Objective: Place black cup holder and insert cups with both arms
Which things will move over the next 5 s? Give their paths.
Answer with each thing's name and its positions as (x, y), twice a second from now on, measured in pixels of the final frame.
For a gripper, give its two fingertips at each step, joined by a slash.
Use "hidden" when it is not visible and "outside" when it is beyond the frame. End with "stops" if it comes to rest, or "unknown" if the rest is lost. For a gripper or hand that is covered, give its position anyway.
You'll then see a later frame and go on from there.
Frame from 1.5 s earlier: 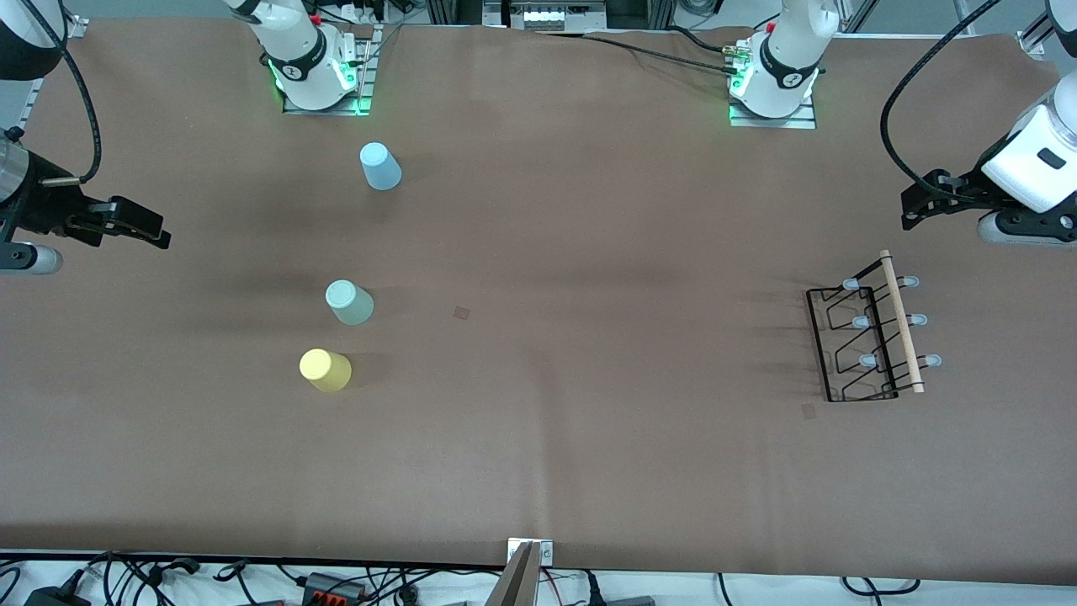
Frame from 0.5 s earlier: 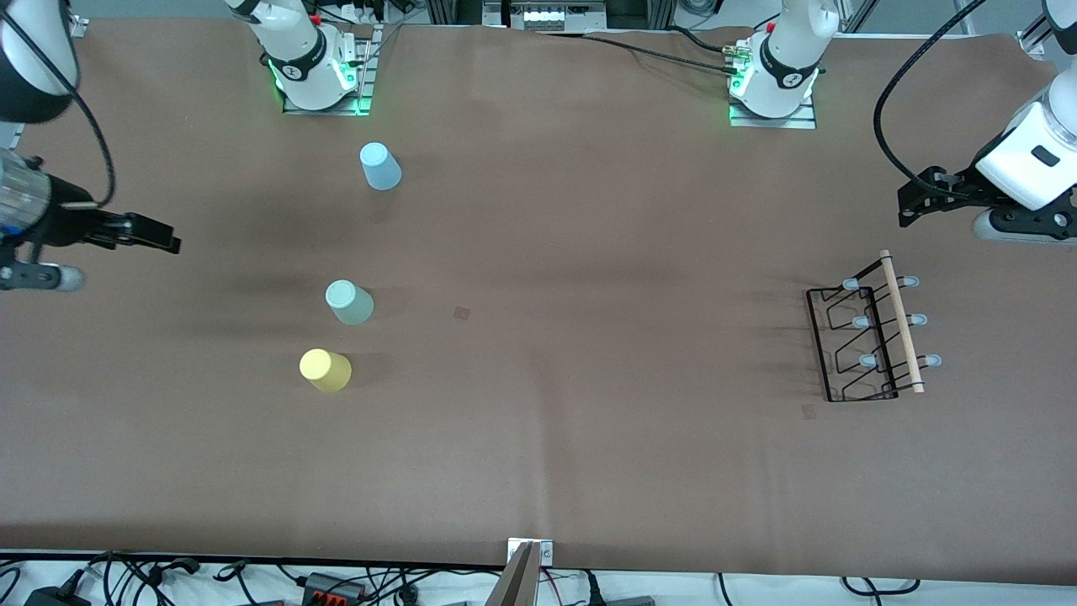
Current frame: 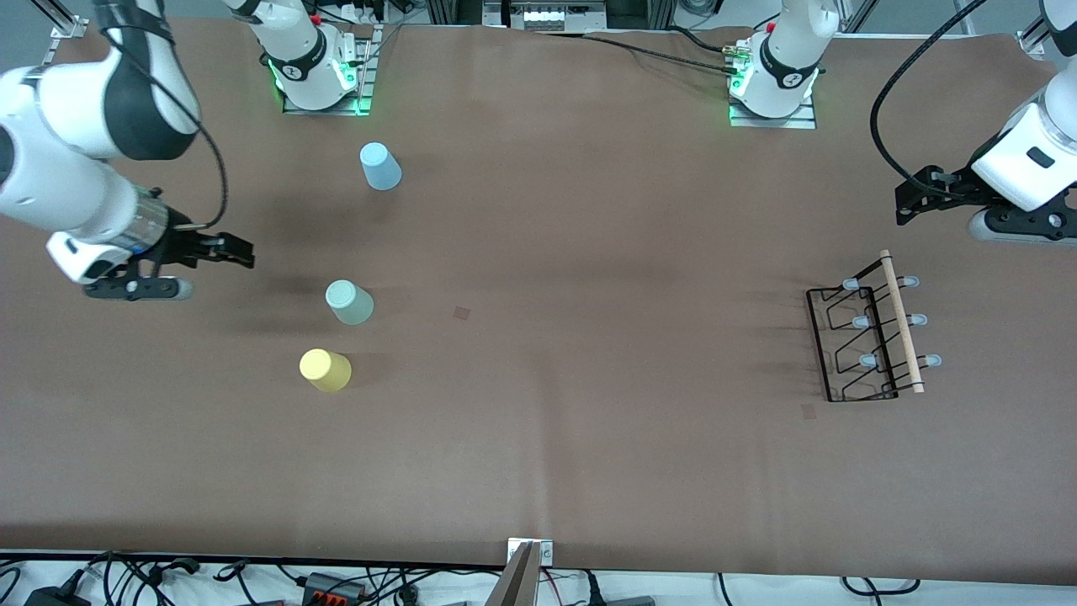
robot's left gripper: (901, 219)/(972, 224) (895, 241)/(967, 246) (893, 256)/(964, 261) (879, 261)/(948, 263) (880, 264)/(950, 266) (901, 284)/(966, 281) (916, 314)/(976, 308) (885, 358)/(939, 354) (878, 345)/(922, 342) (882, 323)/(901, 322) (890, 321)/(898, 320)
robot's right gripper: (195, 263)/(247, 263) (168, 239)/(224, 240) (171, 245)/(225, 246) (230, 276)/(279, 275) (267, 290)/(313, 290) (294, 307)/(339, 306) (310, 305)/(354, 304) (326, 304)/(369, 302) stops

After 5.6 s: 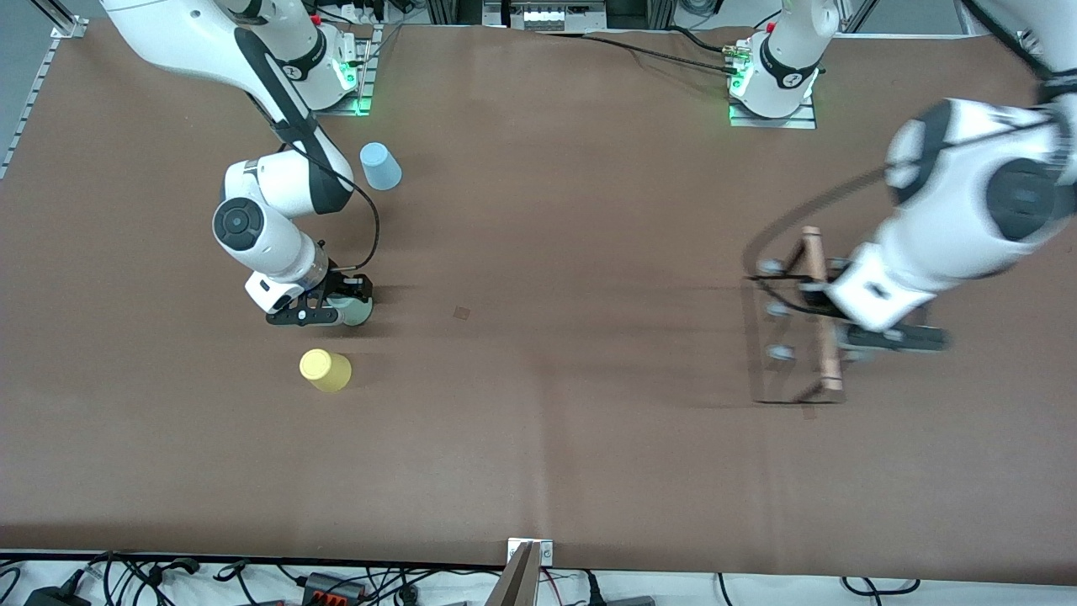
black wire cup holder with wooden handle: (796, 323) (627, 297) (550, 291) (552, 296) stops
pale green cup: (348, 301) (316, 296) (271, 271) (266, 259) (265, 247) (322, 240) (441, 235) (501, 242) (523, 251) (527, 259) (527, 259)
robot's left gripper: (814, 309)/(824, 309) (622, 274)/(631, 275) (550, 267)/(559, 267) (549, 276)/(560, 277) (550, 297)/(597, 298) (665, 307)/(720, 320) (778, 304)/(837, 313) (775, 250)/(831, 263) (803, 231)/(863, 241) (817, 238)/(880, 248) (883, 249)/(949, 261)
robot's right gripper: (332, 300)/(363, 299) (293, 293)/(327, 292) (247, 261)/(285, 260) (234, 237)/(274, 237) (238, 239)/(277, 239) (297, 228)/(334, 233) (433, 217)/(465, 233) (500, 229)/(529, 246) (504, 231)/(537, 250) (416, 254)/(463, 271) (278, 331)/(327, 334)

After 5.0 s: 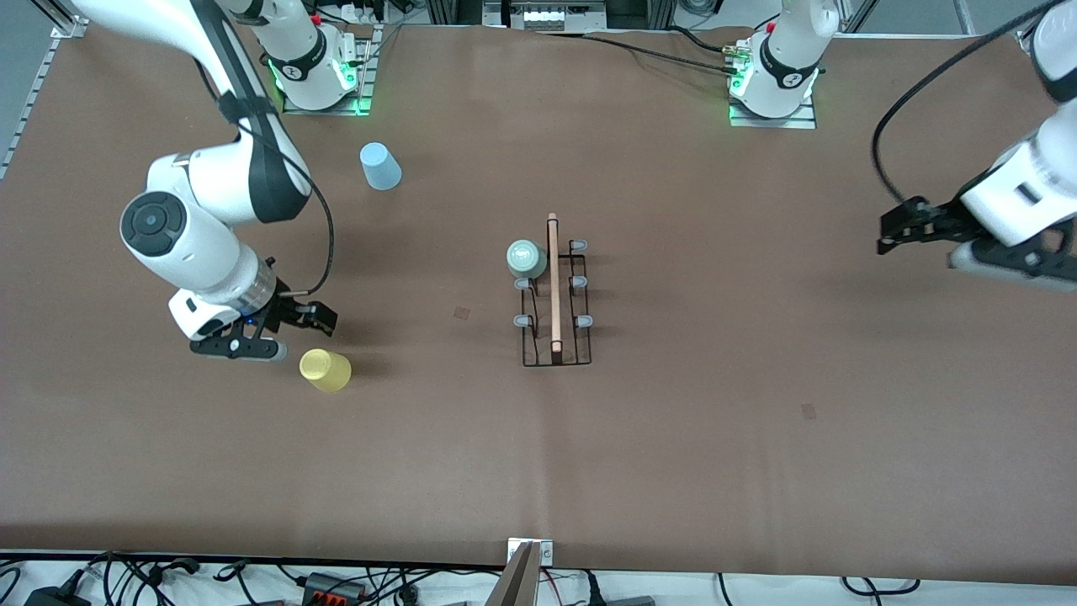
yellow cup: (325, 370) (324, 372) (324, 373) (353, 363) (440, 332) (491, 326) (503, 328) (517, 327) (531, 325) stops
robot's left gripper: (879, 248)/(945, 261) (907, 208)/(975, 214) (908, 214)/(975, 218) (909, 214)/(978, 219) stops
robot's right gripper: (278, 329)/(328, 332) (290, 367)/(337, 365) (293, 367)/(339, 365) (301, 366)/(334, 362) (412, 313)/(448, 317) (481, 318)/(515, 326) (485, 314)/(521, 322) (495, 306)/(532, 314) (512, 308)/(547, 314) (513, 312)/(555, 319) (365, 326)/(419, 339)

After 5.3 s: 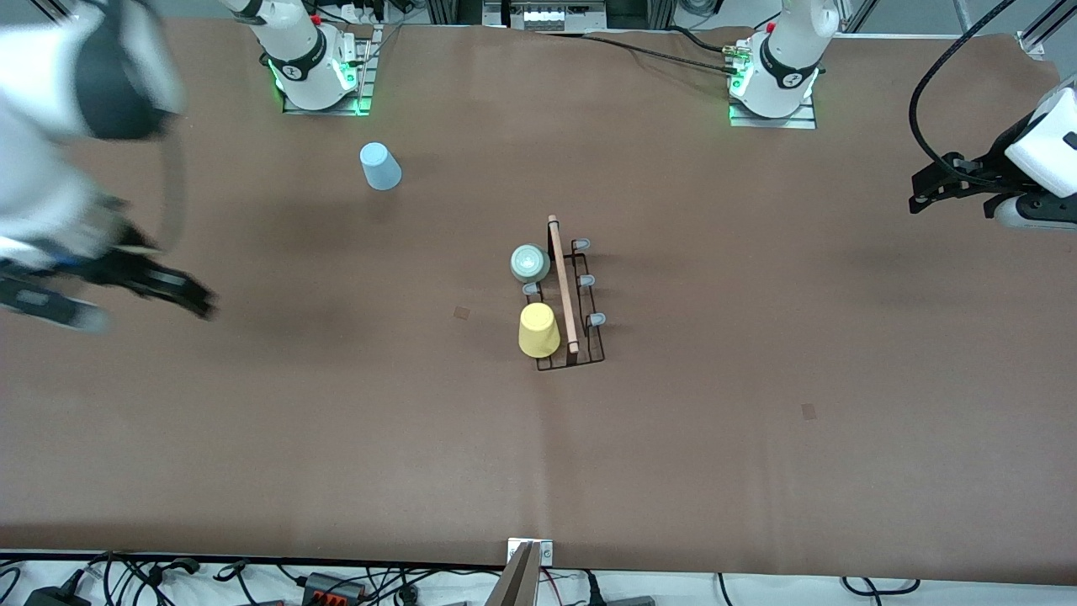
robot's right gripper: (154, 295)/(209, 314) (22, 233)/(80, 253) (51, 218)/(112, 234) (51, 226)/(114, 239) (51, 225)/(114, 238) (54, 230)/(116, 244) (68, 226)/(135, 229) (68, 226)/(134, 228) (66, 226)/(132, 229) (48, 224)/(114, 229) (35, 221)/(102, 226)

